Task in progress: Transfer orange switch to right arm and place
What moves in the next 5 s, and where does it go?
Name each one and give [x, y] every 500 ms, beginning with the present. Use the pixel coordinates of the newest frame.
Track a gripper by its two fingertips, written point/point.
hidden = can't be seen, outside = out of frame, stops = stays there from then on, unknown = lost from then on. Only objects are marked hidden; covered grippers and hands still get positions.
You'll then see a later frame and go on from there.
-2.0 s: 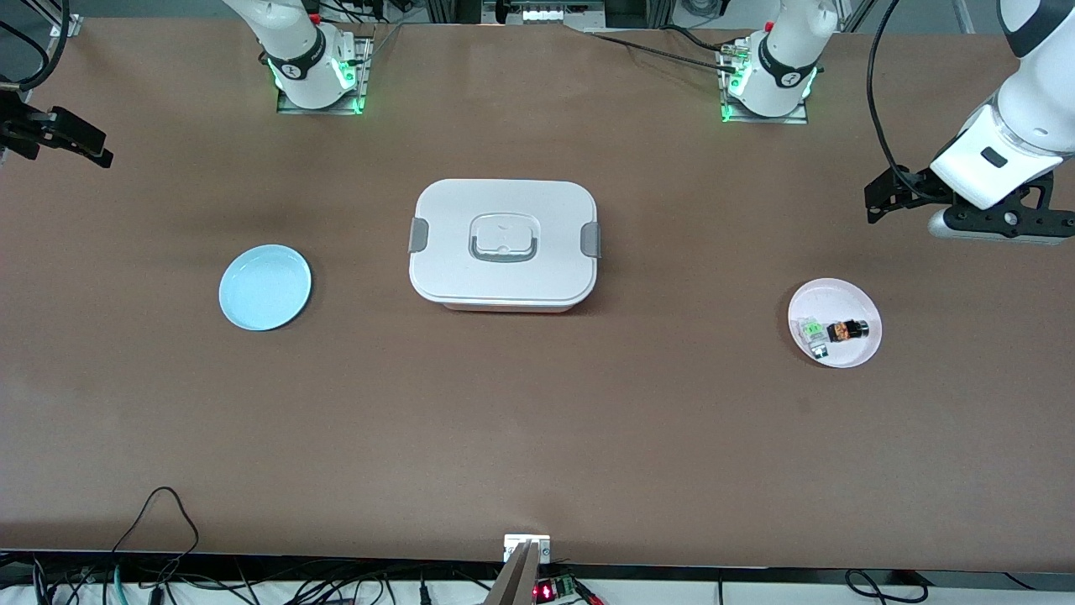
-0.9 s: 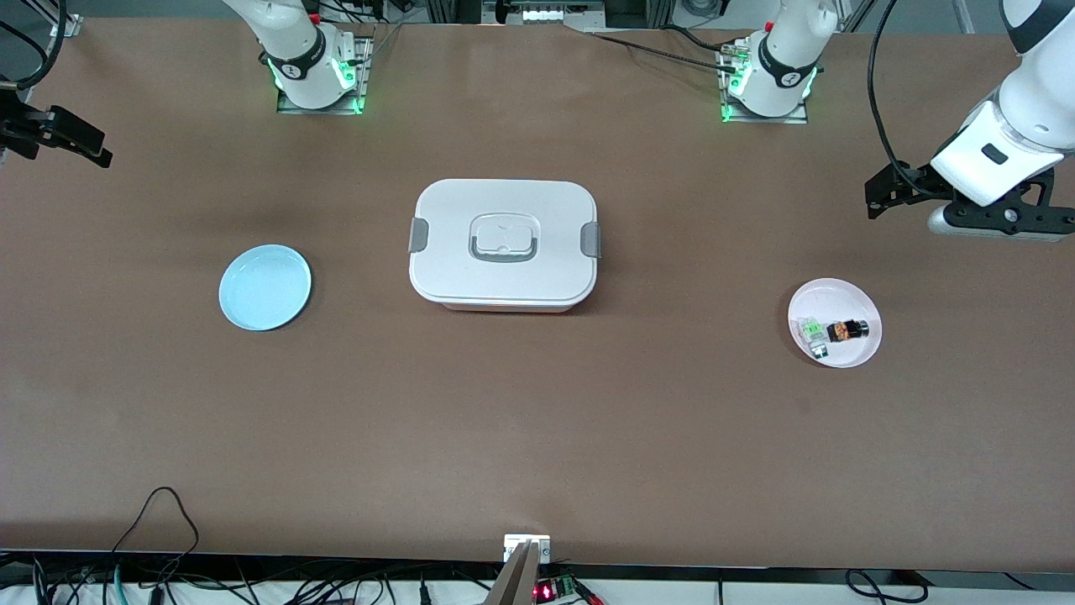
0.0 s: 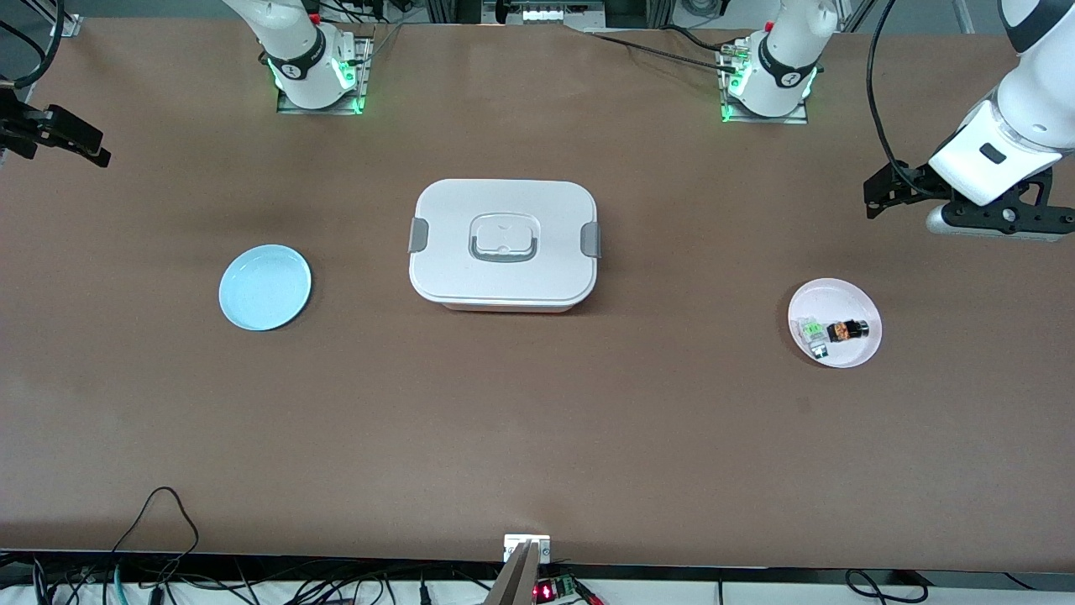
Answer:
robot's left gripper: [870, 213]/[939, 218] [870, 213]/[939, 218] [869, 213]/[938, 218] [869, 212]/[938, 217] [870, 209]/[939, 214] [878, 203]/[945, 205] [866, 204]/[930, 206] [866, 237]/[925, 236] [848, 296]/[900, 294] [843, 323]/[890, 322] [835, 327]/[880, 326]
robot's right gripper: [34, 151]/[103, 159] [42, 149]/[110, 157] [48, 142]/[115, 150] [42, 143]/[110, 152] [47, 149]/[114, 158] [54, 161]/[120, 169] [112, 165]/[181, 164] [103, 153]/[170, 155] [92, 134]/[159, 134] [120, 185]/[180, 182] [160, 204]/[201, 200]

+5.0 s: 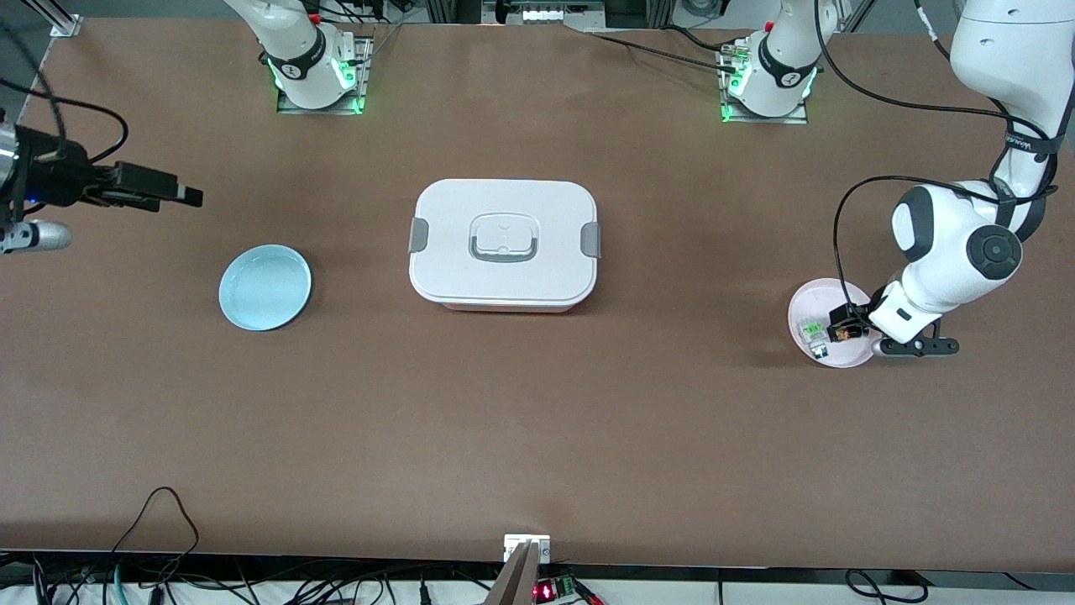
orange and black switch: [848, 329] [848, 329] [848, 329] [858, 322] [847, 312] [782, 298] [713, 285] [624, 279] [513, 272] [465, 245] [457, 240]
robot's left gripper: [835, 327]/[880, 326] [829, 333]/[873, 332] [830, 334]/[864, 333] [832, 332]/[864, 331] [850, 310]/[886, 310] [773, 290]/[801, 303] [705, 269]/[715, 300] [627, 259]/[626, 303] [490, 241]/[496, 291] [452, 216]/[458, 266] [451, 216]/[457, 266]
robot's right gripper: [160, 203]/[201, 200] [161, 209]/[221, 202] [184, 234]/[211, 233] [205, 228]/[216, 223] [250, 221]/[245, 207] [271, 251]/[259, 231] [304, 246]/[288, 229] [344, 246]/[333, 235] [405, 238]/[402, 231] [430, 234]/[431, 233] [457, 230]/[463, 229]

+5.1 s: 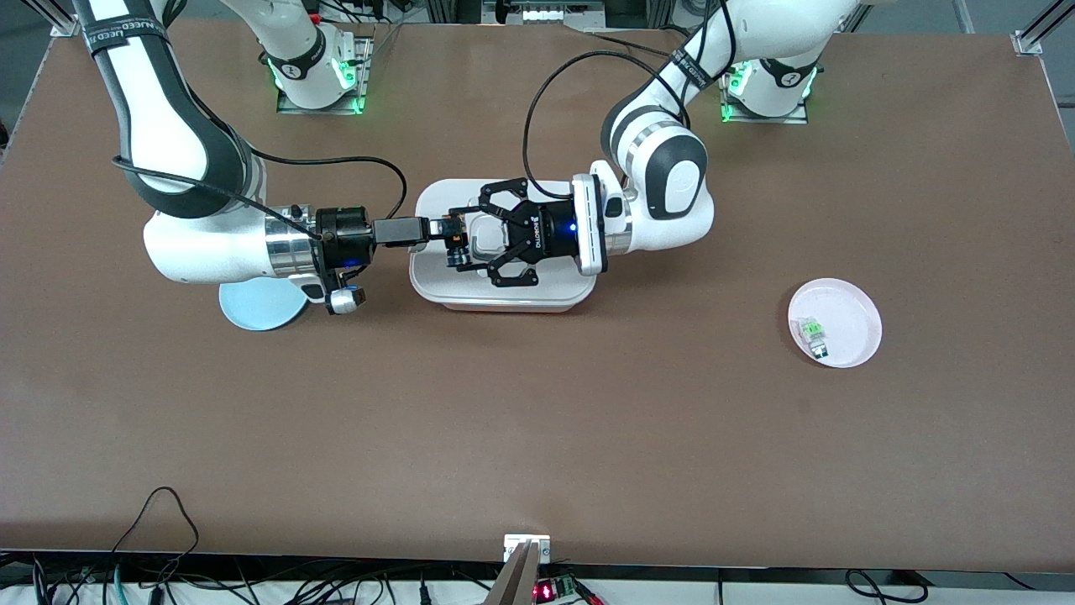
orange and black switch: [457, 240] [455, 240] [440, 247] [423, 254] [407, 261] [346, 272] [280, 282] [240, 297] [234, 297] [256, 286] [260, 288]
robot's left gripper: [451, 216]/[457, 267] [450, 218]/[457, 267] [450, 218]/[457, 267] [455, 210]/[464, 277] [478, 230]/[488, 297] [553, 243]/[551, 310] [624, 227]/[616, 290] [687, 192]/[692, 247] [747, 187]/[775, 230] [782, 194]/[832, 225] [856, 218]/[922, 233]
robot's right gripper: [459, 230]/[465, 228] [470, 228]/[473, 227] [471, 228]/[473, 228] [468, 229]/[471, 228] [425, 248]/[434, 244] [343, 269]/[360, 265] [273, 279]/[293, 273] [229, 291]/[247, 278] [220, 296]/[231, 278] [245, 287]/[253, 269] [250, 291]/[256, 273]

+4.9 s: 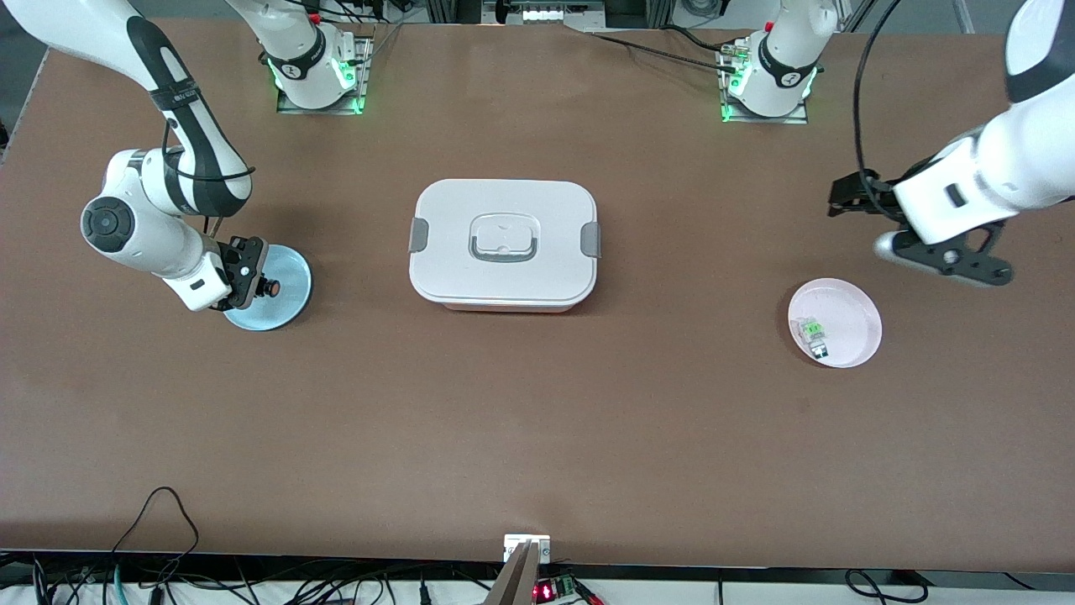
robot's left gripper: [834, 211]/[897, 230] [882, 210]/[954, 213] [881, 211]/[954, 212] [862, 212]/[935, 216] stops
robot's right gripper: [250, 289]/[256, 271] [250, 293]/[254, 275] [253, 294]/[258, 276] [246, 306]/[256, 267] [210, 320]/[235, 276] [169, 334]/[219, 296] [193, 272]/[258, 261] [92, 269]/[160, 277] [63, 269]/[134, 279] [51, 262]/[122, 269] [47, 260]/[117, 267]

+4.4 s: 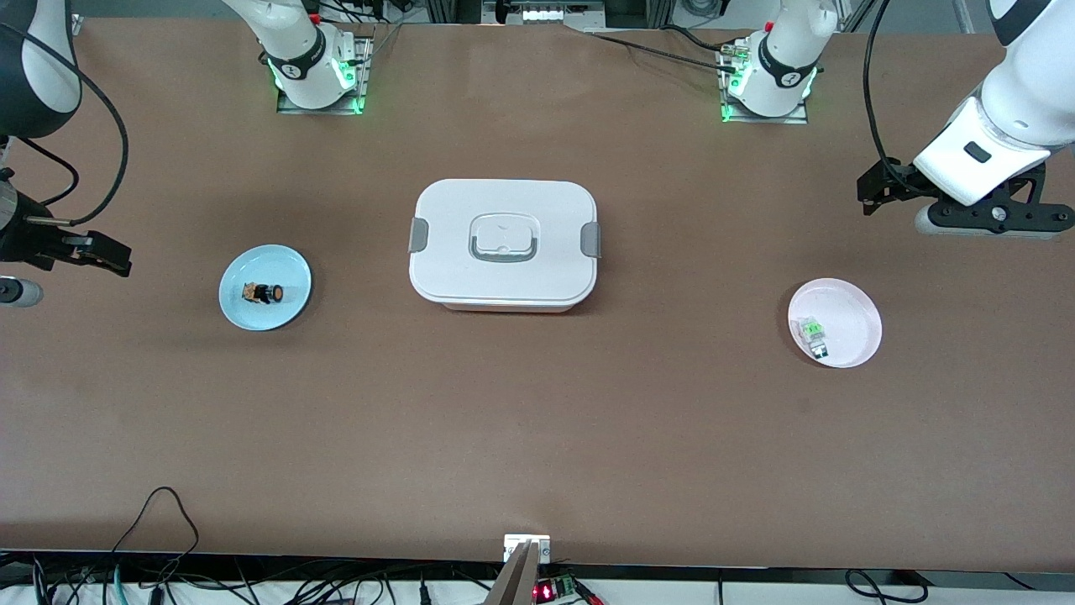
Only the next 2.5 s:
robot's right gripper: [54, 262]/[125, 269] [45, 260]/[116, 268] [55, 243]/[122, 251] [30, 204]/[100, 211] [28, 186]/[99, 194] [33, 175]/[103, 183]

